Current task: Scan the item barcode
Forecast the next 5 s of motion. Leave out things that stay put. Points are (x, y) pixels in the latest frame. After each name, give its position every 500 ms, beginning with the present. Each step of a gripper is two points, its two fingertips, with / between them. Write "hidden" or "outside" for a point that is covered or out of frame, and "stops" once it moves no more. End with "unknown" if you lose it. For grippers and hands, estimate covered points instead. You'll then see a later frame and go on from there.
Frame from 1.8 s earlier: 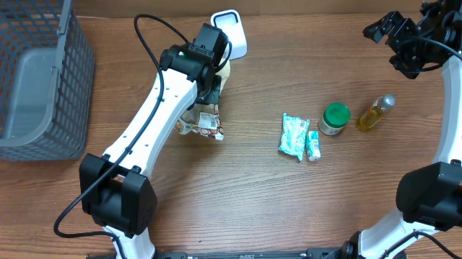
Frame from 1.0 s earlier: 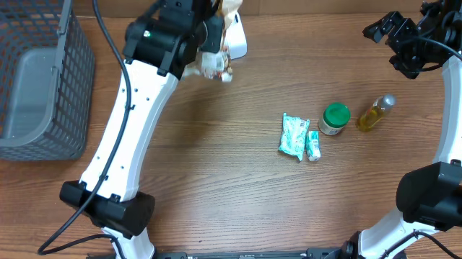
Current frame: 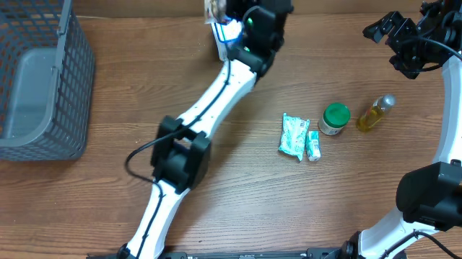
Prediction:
brown and beige PanTree snack pouch: (235, 4) (240, 8) (242, 11) (235, 8) (231, 6) (228, 18) (241, 77) (260, 123) (267, 148) (266, 157) (266, 158)
robot's left gripper: outside outside/(240, 1) (240, 8)/(243, 10) outside outside/(234, 1) (227, 3)/(230, 7) (236, 87)/(242, 89) (253, 117)/(259, 118) (264, 144)/(269, 145) (254, 148)/(275, 153) (236, 122)/(259, 124)

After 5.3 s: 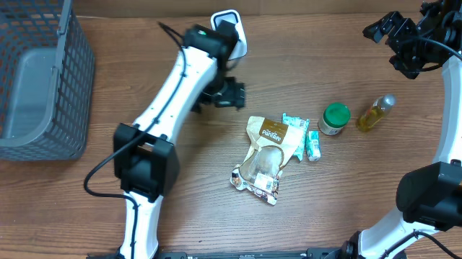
robot's left gripper: (197, 111)/(232, 107) (158, 107)/(192, 99) (161, 97)/(195, 89) stops
robot's right gripper: (366, 33)/(389, 58) (366, 33)/(389, 59) (366, 33)/(389, 59) (366, 33)/(389, 59) (366, 33)/(389, 58) (366, 33)/(389, 59) (368, 30)/(392, 56) (361, 22)/(395, 40) (364, 76)/(406, 78) (351, 135)/(390, 129) (334, 157)/(369, 141)

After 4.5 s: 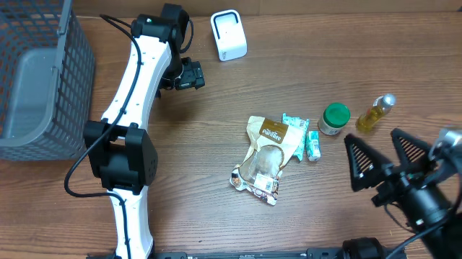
robot's right gripper: (351, 135)/(390, 129) (334, 157)/(369, 141) (348, 161)/(386, 137) (350, 151)/(385, 134) (326, 142)/(355, 139) (319, 148)/(354, 143) stops

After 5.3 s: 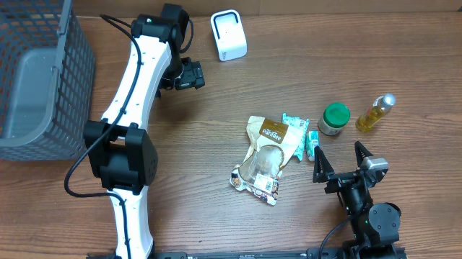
robot's left gripper: (161, 96)/(195, 87) (161, 96)/(195, 87) (161, 96)/(195, 87) (161, 96)/(195, 87) (155, 79)/(193, 69) (140, 75)/(180, 65) (138, 95)/(178, 85) (145, 117)/(179, 106) (156, 113)/(189, 106) (158, 120)/(190, 116) (146, 138)/(178, 133)

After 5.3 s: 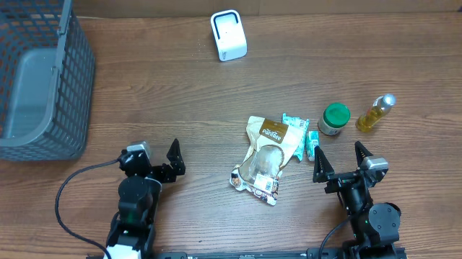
robot's left gripper: (143, 147)/(175, 141) (141, 154)/(173, 148) (134, 158)/(168, 153) (128, 153)/(165, 150) stops

